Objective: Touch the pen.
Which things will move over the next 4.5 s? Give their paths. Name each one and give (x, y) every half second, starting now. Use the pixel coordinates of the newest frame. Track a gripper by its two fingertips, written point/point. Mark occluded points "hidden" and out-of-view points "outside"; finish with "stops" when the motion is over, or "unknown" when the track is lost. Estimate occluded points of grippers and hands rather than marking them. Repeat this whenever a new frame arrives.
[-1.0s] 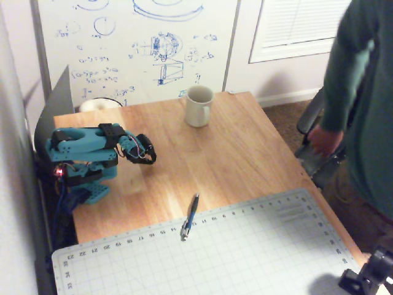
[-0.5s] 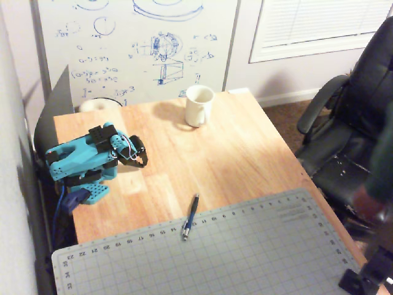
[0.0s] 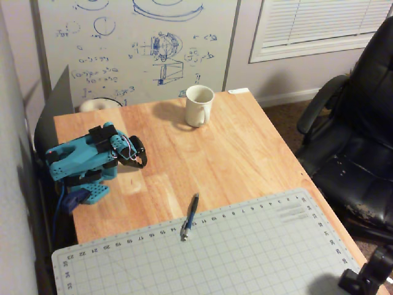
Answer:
robot gripper: (142, 168)/(145, 165) (142, 168)/(145, 165) (147, 162)/(150, 159) (170, 161)/(172, 158) (183, 175)/(186, 172) (191, 197)/(195, 195) (195, 208)/(199, 206) stops

